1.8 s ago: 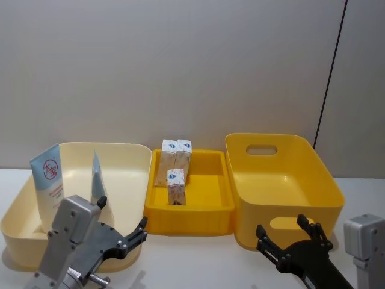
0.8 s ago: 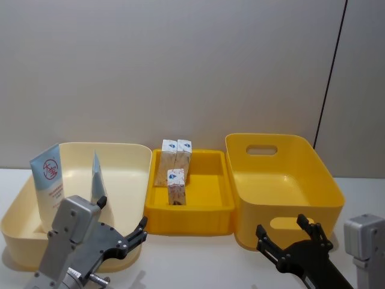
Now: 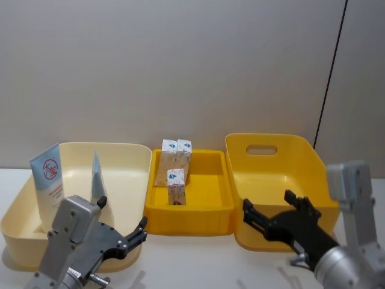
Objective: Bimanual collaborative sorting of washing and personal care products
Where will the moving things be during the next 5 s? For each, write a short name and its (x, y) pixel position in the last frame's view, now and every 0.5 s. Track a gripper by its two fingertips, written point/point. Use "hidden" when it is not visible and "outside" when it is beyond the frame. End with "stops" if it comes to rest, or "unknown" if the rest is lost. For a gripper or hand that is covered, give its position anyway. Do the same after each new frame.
robot's right gripper: (245, 200)/(286, 189) (230, 173)/(271, 163) (197, 173)/(235, 161) (178, 173)/(215, 160) (173, 164)/(209, 154) (168, 168)/(202, 160) (161, 172)/(195, 164) (166, 181)/(200, 172) (168, 185)/(195, 178) (174, 185)/(188, 181) (174, 185)/(188, 181)

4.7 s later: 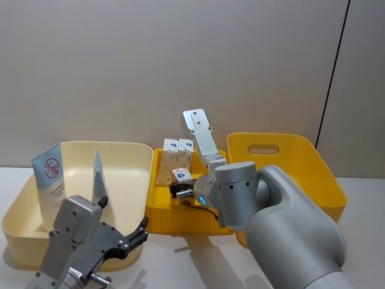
tissue pack with orange-red pattern: (183, 192) (184, 188) (206, 171) (233, 150) (260, 129) (286, 145) (299, 167) (305, 192) (310, 205) stops
robot's left gripper: (105, 197)/(143, 217) (105, 197)/(144, 217) (105, 197)/(143, 217) (105, 197)/(144, 218) (105, 197)/(144, 217) (105, 197)/(144, 217) (105, 197)/(144, 217) (105, 197)/(144, 218) (105, 197)/(144, 217) (95, 189)/(134, 209) (77, 181)/(117, 198)
robot's right gripper: (174, 185)/(188, 181) (174, 182)/(188, 178) (176, 156)/(190, 153) (200, 118)/(215, 114) (250, 111)/(266, 106) (283, 137)/(299, 133) (294, 152)/(310, 148) (290, 158)/(318, 152) (286, 160)/(325, 153) stops

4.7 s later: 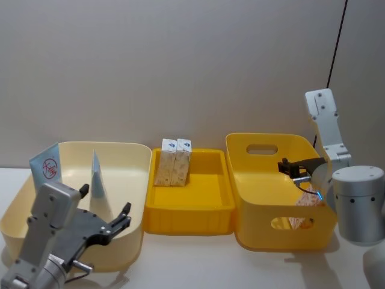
blue and white cleanser tube: (100, 197) (100, 197) (100, 197) (100, 197) (101, 197) (101, 196) (102, 196) (102, 195) (102, 174) (106, 139) (110, 111)
robot's left gripper: (87, 185)/(127, 204) (74, 179)/(113, 194) (72, 175)/(109, 187) (79, 168)/(115, 180) (87, 167)/(113, 175) (95, 169)/(105, 173) (97, 170)/(103, 172) (97, 170)/(103, 172) (95, 152)/(102, 154) (99, 109)/(105, 111) (98, 83)/(105, 85)
robot's right gripper: (286, 161)/(325, 153) (286, 161)/(325, 153) (286, 161)/(325, 153) (286, 161)/(325, 153) (286, 161)/(325, 153) (286, 161)/(325, 153) (286, 161)/(325, 153) (286, 161)/(325, 153) (286, 161)/(325, 153) (285, 159)/(323, 150) (265, 147)/(302, 132)

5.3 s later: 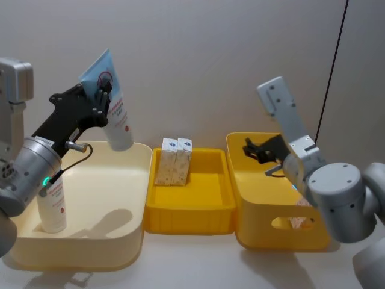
blue and white cleanser tube: (110, 102) (112, 101) (114, 97) (119, 93) (122, 98) (125, 103) (125, 105) (127, 104) (126, 102) (125, 101) (124, 100)
robot's left gripper: (98, 78)/(106, 80) (102, 76)/(109, 78) (102, 73)/(110, 75) (107, 68)/(114, 70) (111, 73)/(118, 75) (113, 80)/(120, 82) stops
robot's right gripper: (247, 140)/(282, 120) (212, 131)/(245, 105) (195, 138)/(226, 111) (177, 154)/(206, 127) (145, 160)/(171, 133) (134, 154)/(161, 128) (133, 150)/(160, 124) (123, 143)/(149, 116) (118, 135)/(145, 108) (120, 128)/(139, 110) (121, 126)/(137, 110)

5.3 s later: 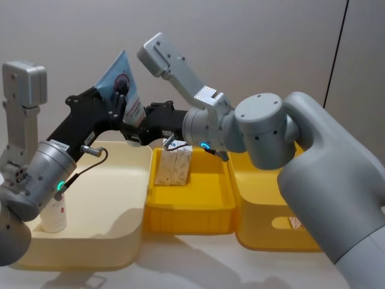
blue and white cleanser tube: (123, 100) (124, 100) (124, 100) (124, 100) (149, 90) (199, 75) (255, 69) (283, 82) (294, 102) (287, 154) (275, 195)
robot's left gripper: (115, 80)/(122, 82) (115, 80)/(122, 82) (114, 79)/(124, 82) (106, 75)/(134, 84) (99, 74)/(140, 86) stops
robot's right gripper: (121, 125)/(137, 110) (121, 125)/(137, 110) (121, 125)/(137, 111) (121, 125)/(137, 110) (147, 116)/(163, 102) (200, 100)/(217, 87) (256, 93)/(273, 82) (281, 107)/(297, 97) (288, 126)/(303, 119) (287, 134)/(310, 125) (287, 137)/(313, 127)

